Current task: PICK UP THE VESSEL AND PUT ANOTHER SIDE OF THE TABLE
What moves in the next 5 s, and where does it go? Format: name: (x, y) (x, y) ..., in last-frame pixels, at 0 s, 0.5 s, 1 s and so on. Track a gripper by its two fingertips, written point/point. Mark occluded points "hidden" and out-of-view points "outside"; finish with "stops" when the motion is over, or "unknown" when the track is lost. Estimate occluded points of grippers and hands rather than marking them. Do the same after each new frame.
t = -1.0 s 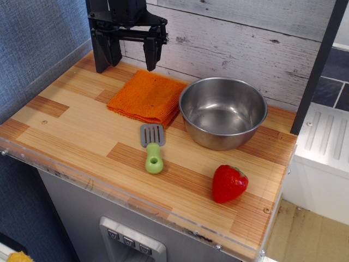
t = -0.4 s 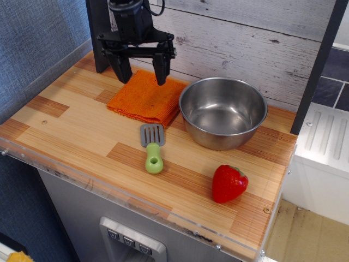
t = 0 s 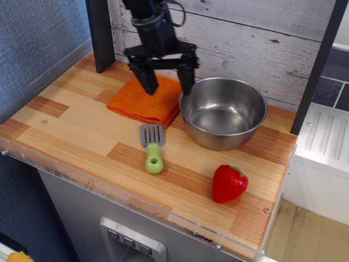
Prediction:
steel bowl: (223, 114) (223, 114) (223, 114) (227, 118) (224, 121) (170, 93) (120, 79) (75, 83) (68, 106) (76, 110) (81, 112)
black robot gripper: (151, 94)/(187, 95) (170, 112)/(205, 116) (175, 115)/(193, 120) (181, 115)/(190, 117) (179, 113)/(187, 115) (126, 89)/(133, 91) (76, 76)/(83, 78) (32, 80)/(40, 83) (25, 102)/(32, 104) (33, 112)/(41, 113) (33, 118)/(50, 120)

